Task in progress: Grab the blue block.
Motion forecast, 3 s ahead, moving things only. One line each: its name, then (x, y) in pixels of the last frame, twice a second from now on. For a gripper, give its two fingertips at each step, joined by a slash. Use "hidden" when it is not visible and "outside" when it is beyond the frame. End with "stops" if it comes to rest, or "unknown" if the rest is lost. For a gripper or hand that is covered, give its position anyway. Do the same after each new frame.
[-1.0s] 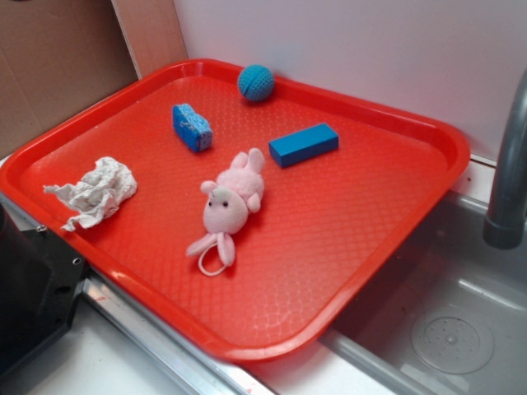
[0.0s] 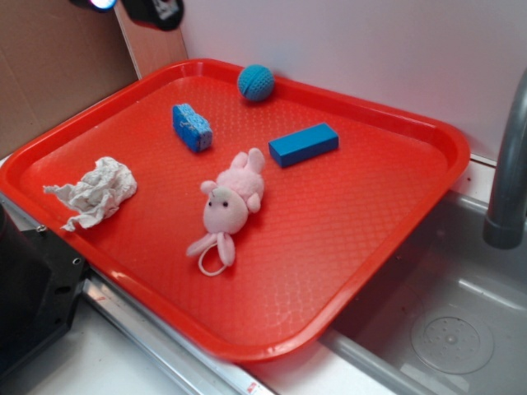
blue rectangular block: (304, 145) (304, 145) (304, 145) (304, 145) (302, 144) (222, 99) (142, 54)
robot's right gripper: (109, 12)/(161, 24) (226, 68)/(272, 88) (276, 107)/(319, 130) (292, 133)/(331, 159) (296, 135)/(326, 155) (250, 84)/(285, 102) (144, 27)/(186, 37)

